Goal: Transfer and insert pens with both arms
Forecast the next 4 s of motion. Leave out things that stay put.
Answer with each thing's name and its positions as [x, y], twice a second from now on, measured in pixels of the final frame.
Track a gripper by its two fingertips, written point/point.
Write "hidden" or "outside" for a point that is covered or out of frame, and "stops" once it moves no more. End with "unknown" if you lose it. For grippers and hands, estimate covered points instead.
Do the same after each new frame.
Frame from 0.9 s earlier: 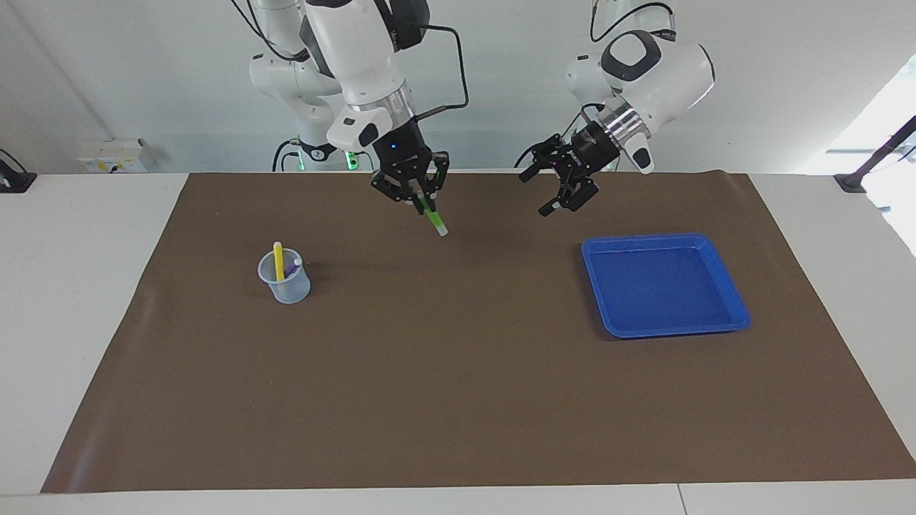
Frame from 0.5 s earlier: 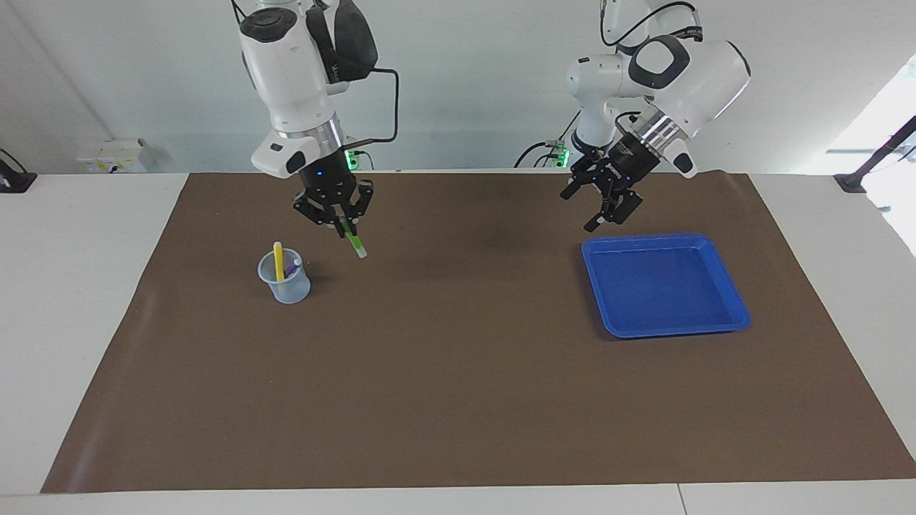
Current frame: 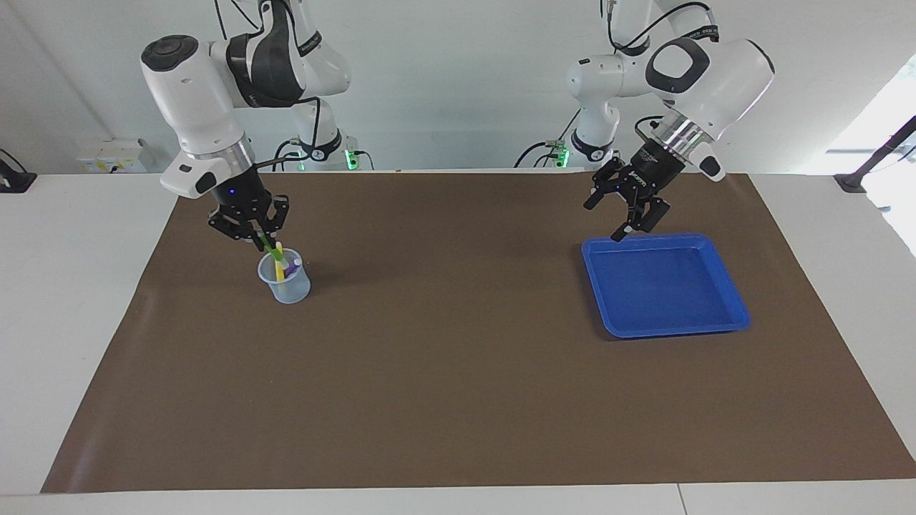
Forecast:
green pen: [272, 250] [273, 262] [278, 272] stops
robot's left gripper: [616, 240]/[589, 211] [626, 244]/[606, 216] [669, 239]/[668, 209] [681, 208]/[716, 190] [678, 195]/[724, 193] [678, 208]/[726, 206] [676, 206]/[723, 204] [669, 185]/[716, 184] [673, 180]/[720, 179]
robot's right gripper: [262, 249]/[271, 247] [259, 256]/[267, 255] [264, 270]/[273, 269] [274, 274]/[283, 273] [239, 278]/[274, 273] [191, 256]/[239, 251] [161, 217]/[214, 217] [179, 203]/[232, 205] [183, 196]/[235, 198]

